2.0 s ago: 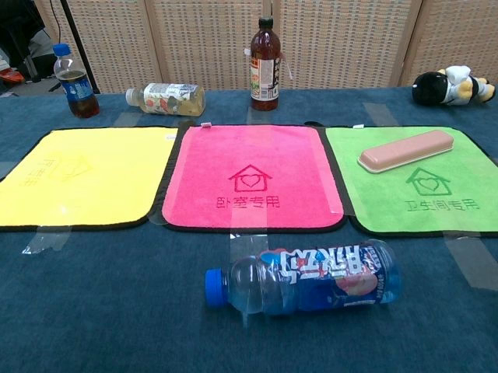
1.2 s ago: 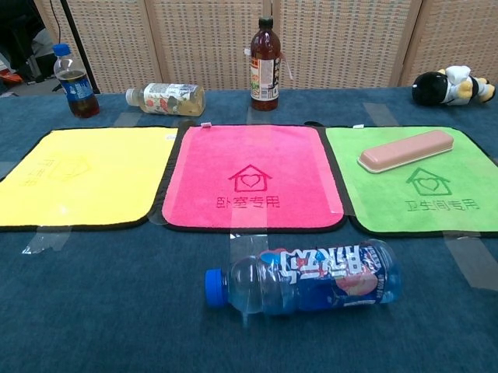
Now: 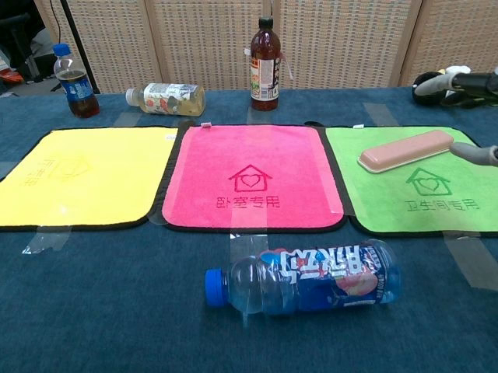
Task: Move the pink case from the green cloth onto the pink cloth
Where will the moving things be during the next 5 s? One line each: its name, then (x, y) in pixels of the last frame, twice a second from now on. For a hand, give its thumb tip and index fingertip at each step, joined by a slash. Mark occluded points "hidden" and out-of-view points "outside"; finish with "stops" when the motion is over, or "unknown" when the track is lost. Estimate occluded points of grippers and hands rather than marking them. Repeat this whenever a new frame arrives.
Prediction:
pink oblong case: (405, 151) (405, 151) (405, 151) (405, 151) (405, 151) (400, 153) (381, 160) (358, 169) (334, 180) (313, 189) (307, 189)
right robot hand: (451, 148)/(416, 92) (395, 103)/(380, 81) (409, 101)/(400, 84) (432, 117)/(425, 101) (434, 129)/(427, 114) (427, 136)/(420, 120) (411, 140)/(402, 125) (391, 146)/(380, 130) (368, 155)/(356, 138) (355, 161)/(341, 142) (364, 157)/(349, 136)

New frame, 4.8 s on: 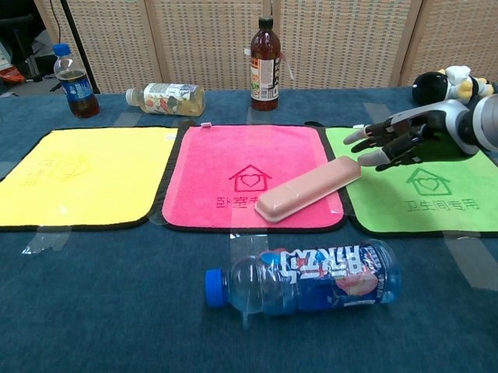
right robot hand: (359, 161)/(345, 141) (373, 150)/(355, 129) (376, 167)/(354, 140) (364, 190)/(340, 161) (340, 200)/(316, 171) (311, 203)/(290, 174) (282, 206)/(263, 178) (276, 196)/(259, 168) (316, 178)/(297, 152) (359, 176)/(339, 152) (348, 188)/(327, 162)
left robot hand: outside outside outside outside outside outside outside (4, 164)/(0, 117) (8, 168)/(0, 121) (12, 173)/(0, 125) (11, 172)/(0, 124)

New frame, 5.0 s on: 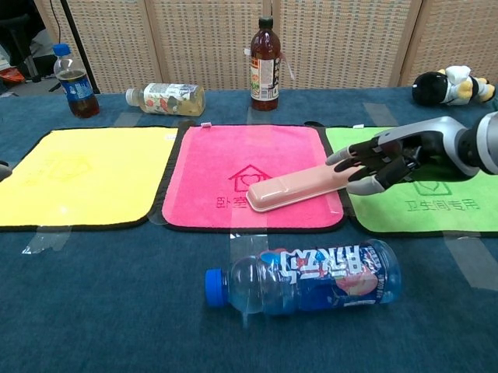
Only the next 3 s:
pink oblong case: (303, 186) (288, 184) (271, 183) (265, 183) stops
right robot hand: (348, 188)/(327, 162) (315, 194)/(296, 168) (281, 200)/(264, 174) (250, 207)/(234, 179) (253, 189)/(233, 158) (333, 203)/(292, 155) (437, 196)/(430, 138)
left robot hand: (11, 172)/(0, 124) (13, 176)/(0, 128) (16, 182)/(0, 132) (16, 183)/(0, 133) (11, 180)/(0, 131) outside outside

